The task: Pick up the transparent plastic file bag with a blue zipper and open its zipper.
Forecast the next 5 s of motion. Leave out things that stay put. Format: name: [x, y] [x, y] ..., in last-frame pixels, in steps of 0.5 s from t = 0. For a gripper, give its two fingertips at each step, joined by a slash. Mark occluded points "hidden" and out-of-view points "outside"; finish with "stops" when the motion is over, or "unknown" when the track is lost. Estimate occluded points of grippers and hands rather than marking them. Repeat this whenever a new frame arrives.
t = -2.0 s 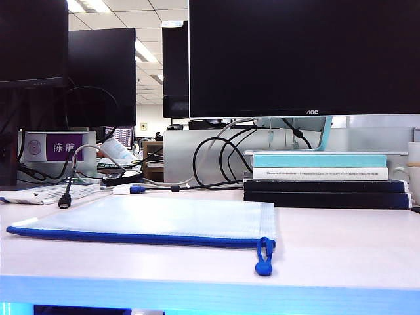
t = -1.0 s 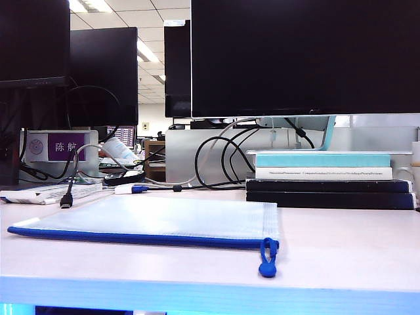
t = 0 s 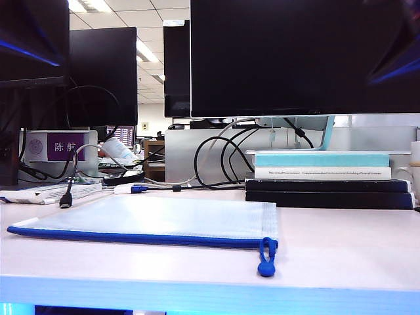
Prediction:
transparent file bag with blue zipper: [161, 220] [161, 220] [161, 220] [161, 220] [140, 218] [126, 216] [123, 216] [123, 216] [123, 216] [111, 213] [102, 198]
black cable with plug: [69, 183] [69, 183] [69, 183] [69, 183] [69, 182] [67, 182] [62, 182] [62, 182] [62, 182] [55, 181] [51, 182]
robot's left gripper: [63, 69]/[65, 68] [134, 90]/[139, 87] [145, 126]/[177, 107] [145, 126]/[177, 107] [145, 126]/[177, 107] [142, 130]/[180, 107] [117, 141]/[174, 121] [111, 140]/[167, 126] [108, 144]/[165, 131] [108, 144]/[165, 131] [133, 145]/[191, 120]
robot's right gripper: [367, 75]/[369, 76] [310, 142]/[324, 159] [279, 199]/[293, 213] [271, 210]/[286, 224] [250, 219]/[253, 222] [231, 164]/[232, 165] [246, 174]/[262, 189] [237, 195]/[257, 214] [230, 216]/[251, 235] [209, 225]/[210, 226] [196, 163]/[198, 165]

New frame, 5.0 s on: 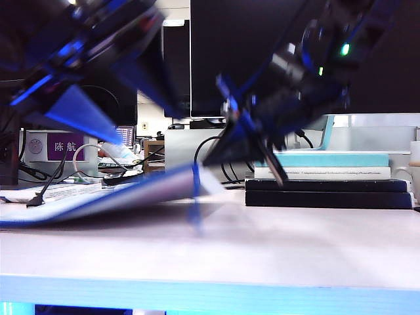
transparent file bag with blue zipper: [102, 198] [107, 171] [112, 152] [110, 148] [109, 145] [110, 136] [111, 136] [114, 133] [115, 132] [116, 132] [101, 137]
robot's left gripper: [132, 146]/[189, 121] [136, 117]/[192, 106] [151, 85]/[206, 63] [170, 80]/[174, 79] [169, 87]/[203, 70] [158, 96]/[196, 81] [131, 74]/[206, 59] [129, 79]/[192, 59] [158, 95]/[214, 73] [191, 91]/[194, 90] [119, 6]/[121, 4]
robot's right gripper: [197, 165]/[198, 166] [188, 108]/[189, 110] [180, 66]/[180, 69] [157, 50]/[158, 53] [157, 51]/[158, 54] [155, 36]/[155, 39] [177, 44]/[178, 47] [175, 33]/[176, 36] [175, 32]/[176, 35] [177, 32]/[177, 35] outside/[257, 17]

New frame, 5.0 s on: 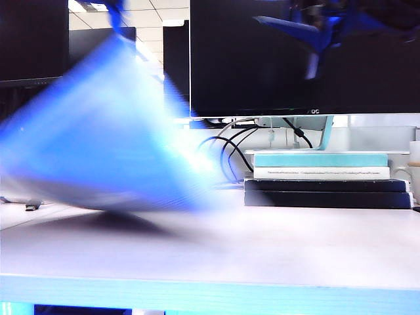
transparent file bag with blue zipper: [102, 137] [94, 122] [117, 134] [134, 127] [129, 120] [135, 112] [169, 99] [219, 115] [272, 183] [277, 211] [274, 233]
robot's left gripper: [120, 7]/[123, 5] outside outside outside outside [137, 25]/[139, 24] [71, 83]/[73, 83] [11, 111]/[36, 108] [58, 89]/[94, 54] [52, 77]/[81, 48] outside
robot's right gripper: outside/[256, 17] outside/[246, 6] [199, 5]/[197, 36] outside/[165, 28] [159, 15]/[159, 16] [178, 19]/[178, 21] outside outside [320, 97]/[321, 98] [362, 81]/[395, 101] outside

